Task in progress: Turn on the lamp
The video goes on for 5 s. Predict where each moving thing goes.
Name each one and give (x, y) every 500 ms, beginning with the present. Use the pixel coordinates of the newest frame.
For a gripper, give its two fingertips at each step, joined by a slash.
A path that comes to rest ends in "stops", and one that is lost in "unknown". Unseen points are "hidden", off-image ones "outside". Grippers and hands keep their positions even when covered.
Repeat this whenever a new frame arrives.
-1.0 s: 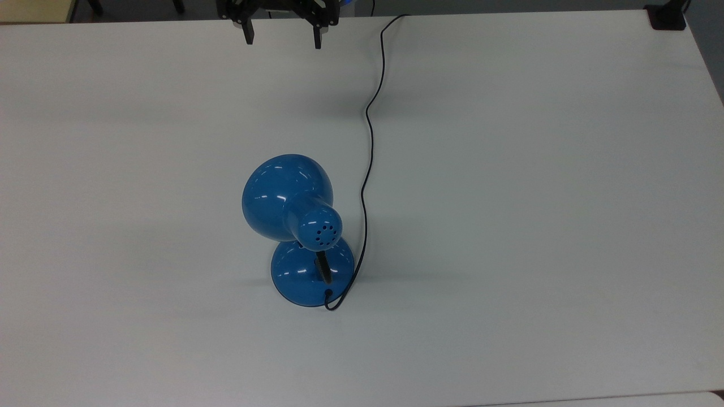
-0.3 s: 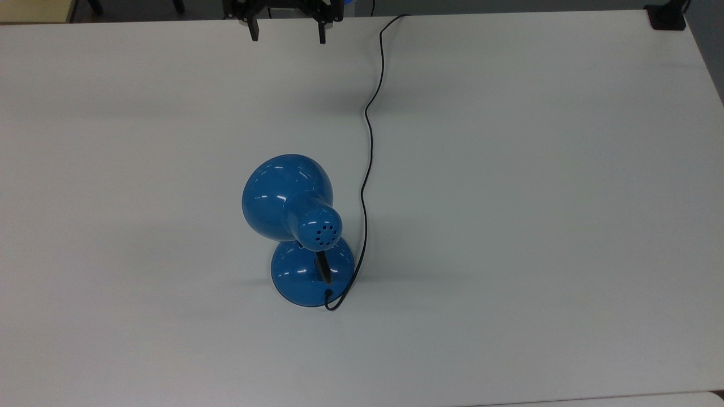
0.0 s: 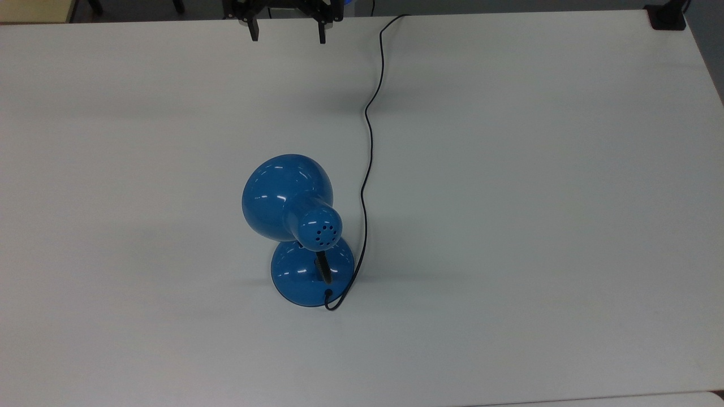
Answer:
black two-finger robot gripper: (255, 40)/(322, 43) (253, 43)/(320, 41) (252, 61)/(312, 46) (269, 123)/(295, 117) (274, 171)/(282, 169) (273, 200)/(277, 199) (276, 217)/(280, 215) (287, 221)/(291, 220) (297, 226)/(302, 225) (299, 230)/(304, 228) (301, 233)/(306, 232)

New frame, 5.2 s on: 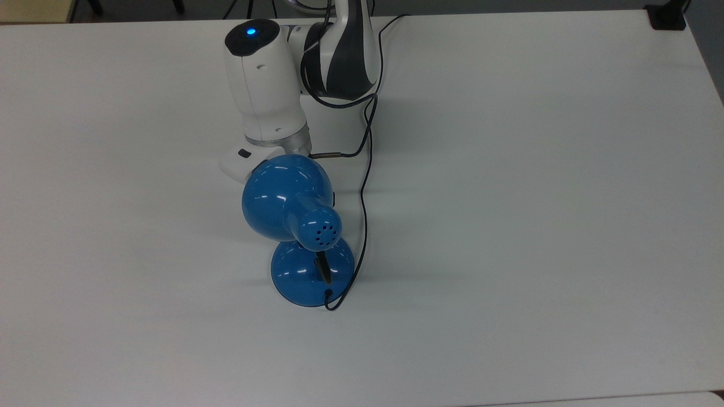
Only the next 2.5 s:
black two-finger robot gripper: (302, 235)/(307, 234) (304, 236)/(309, 234) (311, 208)/(317, 205) (297, 148)/(316, 141) (257, 58)/(309, 49) (229, 24)/(296, 24)

